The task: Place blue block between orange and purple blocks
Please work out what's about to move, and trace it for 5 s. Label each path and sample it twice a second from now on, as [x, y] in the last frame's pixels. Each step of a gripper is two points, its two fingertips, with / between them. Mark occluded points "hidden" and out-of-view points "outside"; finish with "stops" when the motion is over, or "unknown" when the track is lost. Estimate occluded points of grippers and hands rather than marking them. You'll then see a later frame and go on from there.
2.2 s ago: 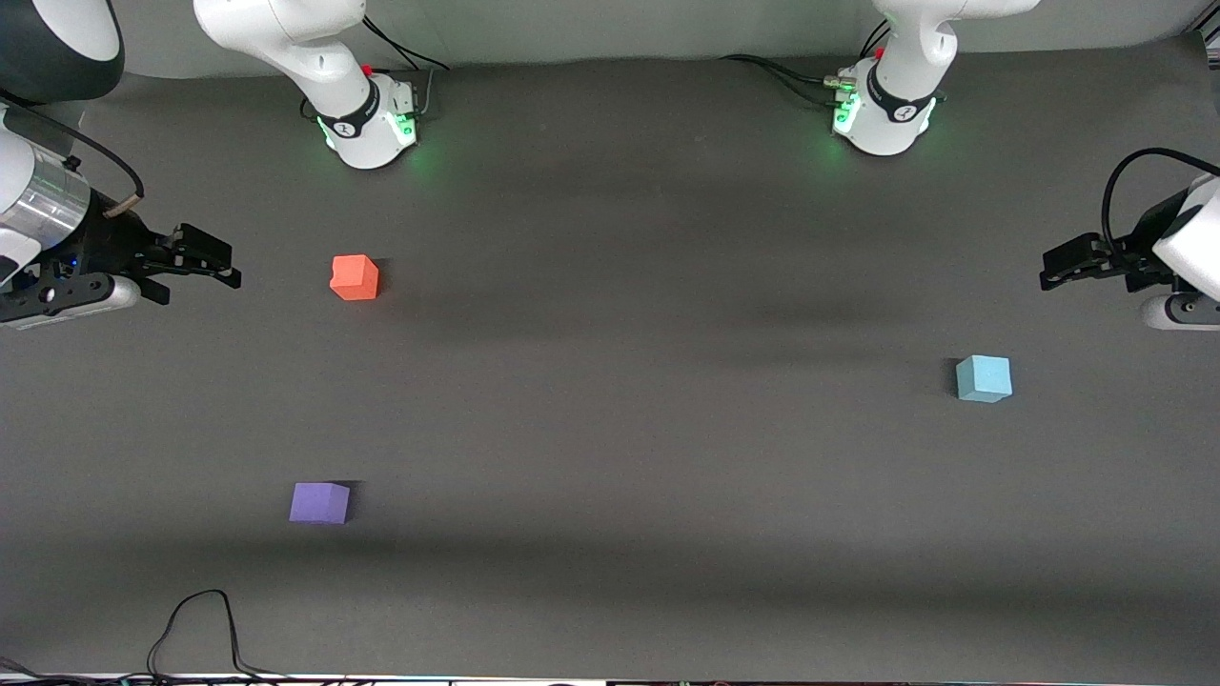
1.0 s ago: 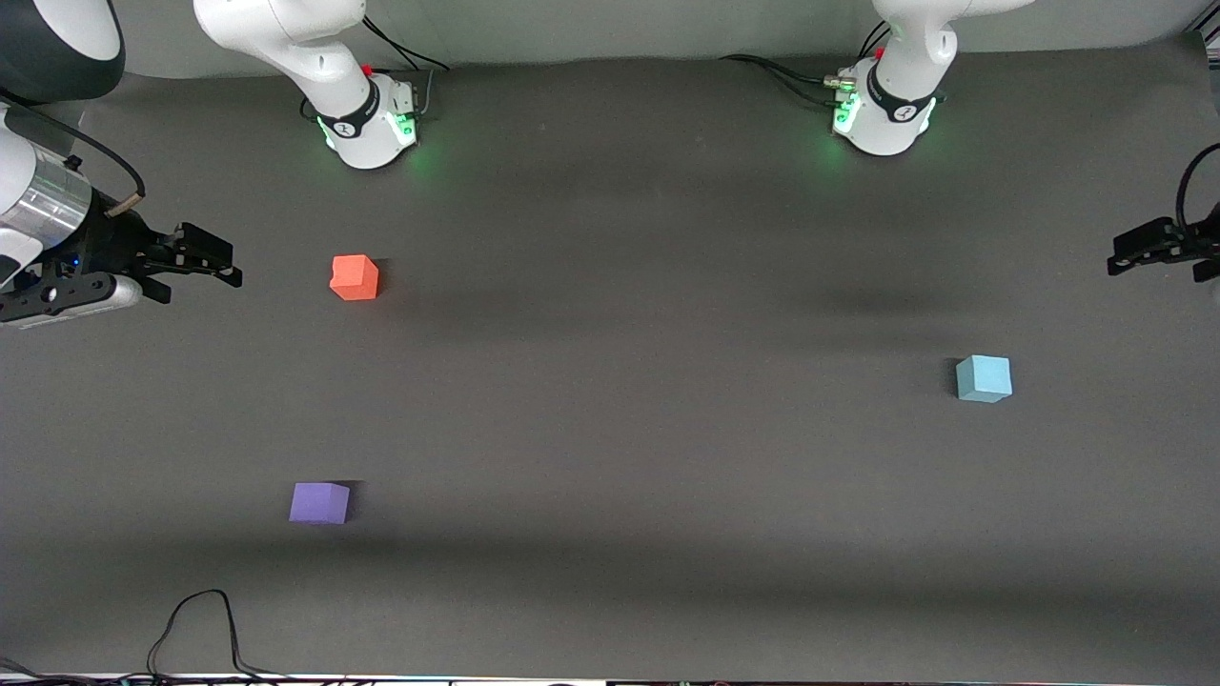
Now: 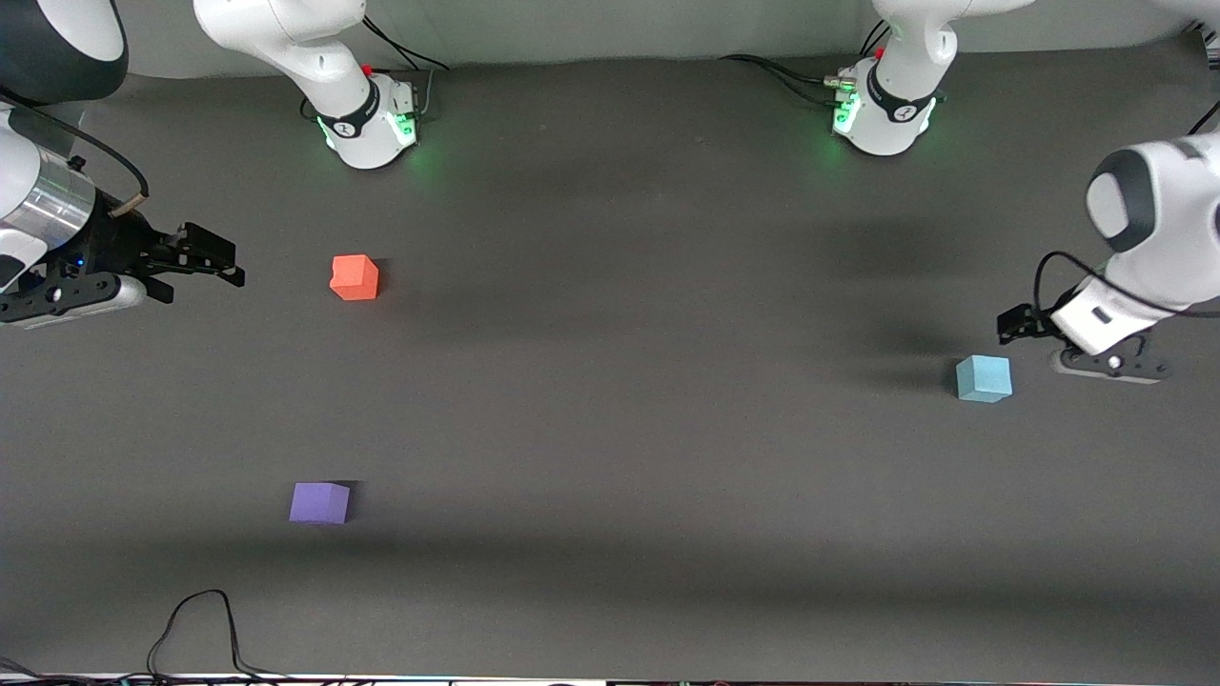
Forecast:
light blue block: [984, 377] [984, 377] [984, 377] [996, 368] [1016, 354] [939, 342] [804, 337] hidden [587, 333] hidden [587, 333]
robot's left gripper: [1004, 340]/[1065, 347] [974, 371]/[1030, 378] [965, 381]/[1017, 387] [973, 384]/[1005, 388] [1019, 374]/[1055, 378] [929, 351]/[967, 350] [695, 336]/[729, 328] [579, 335]/[607, 329] [573, 339]/[601, 334] [580, 356]/[632, 344] [742, 383]/[805, 371]
robot's right gripper: [175, 296]/[241, 281] [176, 296]/[241, 280] [176, 296]/[242, 280] [176, 296]/[242, 280] [177, 296]/[242, 280] [177, 295]/[242, 280] [178, 295]/[243, 280] [179, 296]/[244, 280] [181, 297]/[246, 282] [183, 297]/[248, 281] [232, 290]/[297, 270]

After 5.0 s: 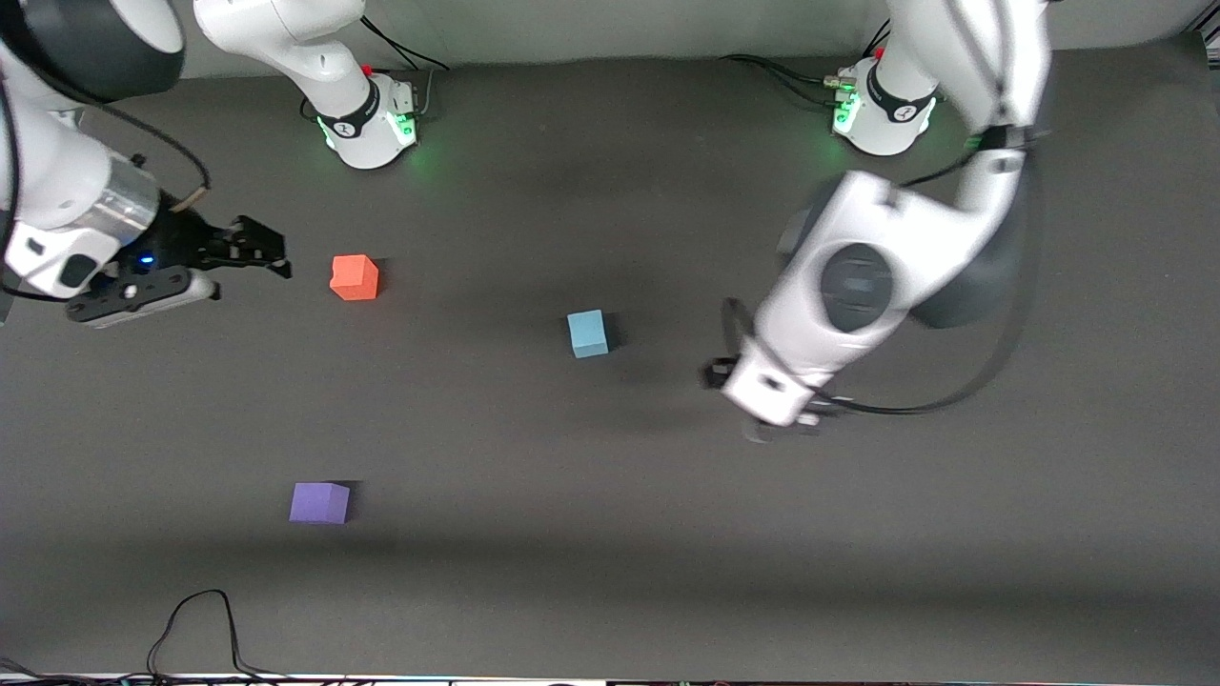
light blue block: [587, 333] [587, 333] [587, 333] [587, 333] [587, 333] [585, 334] [579, 335] [573, 337] [522, 309] [408, 310] [318, 317]
robot's left gripper: [724, 382]/[787, 369] [964, 354]/[1031, 350] [1045, 314]/[1119, 312] [1047, 297]/[1125, 296] [1044, 293]/[1123, 293] [1041, 293]/[1120, 294] stops
robot's right gripper: [225, 291]/[290, 272] [380, 254]/[447, 239] [531, 219]/[596, 213] [553, 256]/[612, 251] [559, 309]/[611, 304] [562, 332]/[610, 327] [566, 334]/[606, 330] [565, 339]/[595, 337] [504, 295]/[543, 296] [405, 311]/[447, 309] [192, 315]/[235, 310]

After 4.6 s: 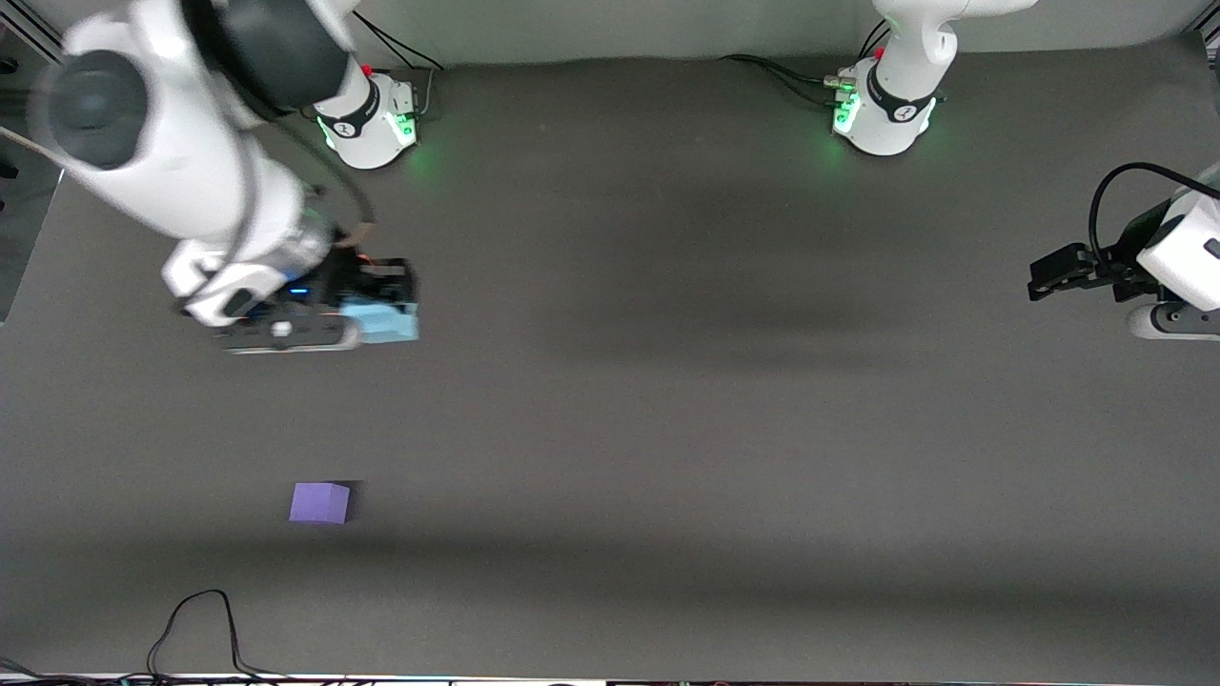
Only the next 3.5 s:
light blue block: [379, 313] [300, 318] [221, 324] [253, 345] [304, 367] [335, 376] [344, 377] [345, 377]
robot's right gripper: [362, 308]/[404, 306] [167, 316]/[207, 311] [173, 323]/[209, 317] [243, 342]/[274, 339] [293, 366]/[321, 365] [322, 373]/[348, 373] [330, 374]/[364, 373] [313, 376]/[358, 374]

